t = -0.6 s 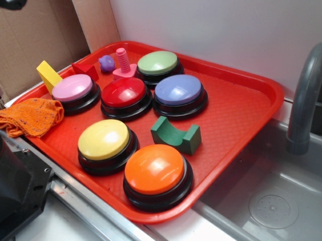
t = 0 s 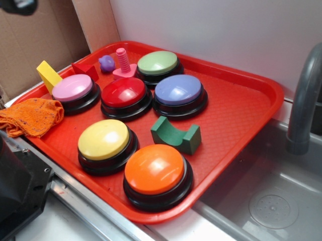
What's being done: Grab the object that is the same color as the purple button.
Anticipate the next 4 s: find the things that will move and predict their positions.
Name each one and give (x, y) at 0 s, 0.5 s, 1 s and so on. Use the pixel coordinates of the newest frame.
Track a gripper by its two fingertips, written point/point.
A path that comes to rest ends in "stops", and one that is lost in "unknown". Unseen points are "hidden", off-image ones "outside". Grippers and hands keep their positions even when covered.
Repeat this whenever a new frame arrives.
small purple toy: (107, 64) (107, 64) (107, 64) (107, 64) (107, 64) (106, 64) (103, 64) (97, 51) (92, 22)
robot's right gripper: (2, 9)/(28, 15) (29, 11)/(63, 10) (53, 26)/(87, 22) (75, 37)/(105, 33) (85, 52)/(114, 49) (90, 62)/(119, 59) (96, 66)/(116, 65) (95, 52)/(109, 51) (88, 2)/(102, 1)

